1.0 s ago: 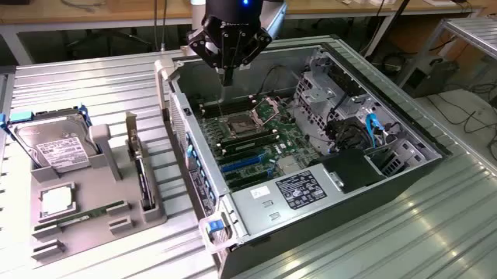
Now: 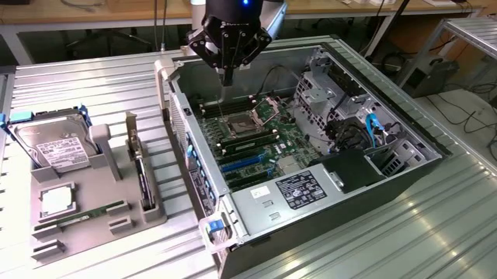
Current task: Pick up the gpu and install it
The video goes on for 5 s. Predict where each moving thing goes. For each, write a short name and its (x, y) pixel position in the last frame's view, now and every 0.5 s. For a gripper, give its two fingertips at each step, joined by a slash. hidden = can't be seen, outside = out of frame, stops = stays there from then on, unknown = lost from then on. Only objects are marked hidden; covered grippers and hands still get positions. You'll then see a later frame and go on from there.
gripper: (227, 83)/(226, 83) (227, 84)/(226, 84) (226, 91)/(226, 91) (215, 97)/(214, 97) (204, 102)/(204, 102) (191, 108)/(191, 108) (176, 114)/(175, 114) (157, 122)/(156, 122) (139, 126)/(139, 126) (132, 126)/(131, 126) (132, 131)/(131, 131)

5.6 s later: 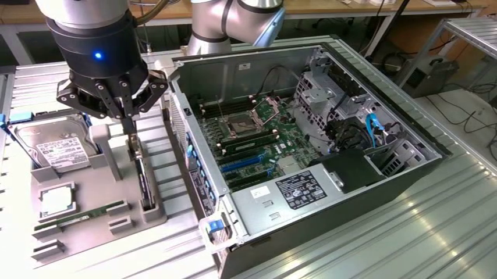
gripper: (132, 131)/(131, 131) (132, 131)/(131, 131) (132, 131)/(131, 131) (143, 129)/(120, 133) (142, 136)/(119, 140) (142, 140)/(120, 145) (144, 145)/(123, 150) (145, 150)/(124, 155) (147, 155)/(127, 160) (149, 159)/(129, 163) (150, 162)/(130, 166)

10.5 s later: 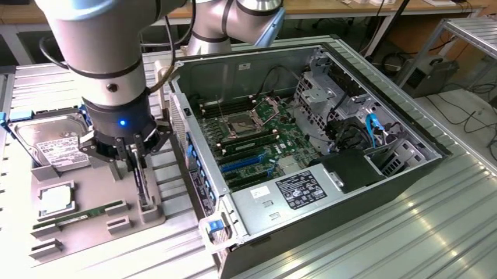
graphics card: (138, 168) (135, 161) (133, 152) (131, 143) (128, 132) (132, 119) (142, 104) (151, 90) (167, 84) (185, 84) (206, 84)
gripper: (143, 164)/(133, 166) (140, 156)/(130, 158) (138, 147)/(127, 150) (135, 139)/(124, 141) (132, 127)/(120, 130) (130, 115)/(118, 117) (136, 101)/(122, 104) (152, 83)/(138, 85) (171, 74)/(157, 75) (191, 70)/(179, 72) (210, 70)/(199, 72)

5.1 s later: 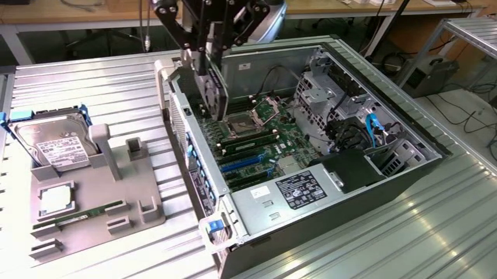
graphics card: (210, 84) (228, 86) (245, 88) (258, 90) (269, 91) (273, 92) (275, 94) (277, 95) stops
gripper: (216, 71)/(204, 72) (237, 74)/(226, 75) (252, 77)/(242, 78) (265, 79)/(255, 81) (277, 82)/(268, 83) (287, 85)/(278, 86) (287, 89)/(279, 90) stops

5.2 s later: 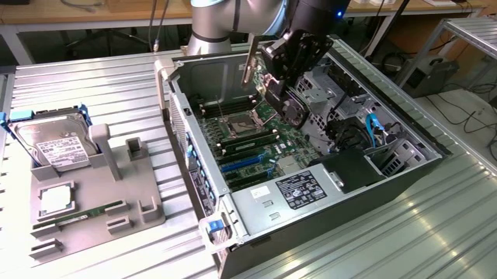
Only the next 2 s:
gripper: (286, 90)/(279, 92) (285, 91)/(279, 94) (284, 93)/(279, 97) (283, 95)/(279, 99) (282, 98)/(278, 103)

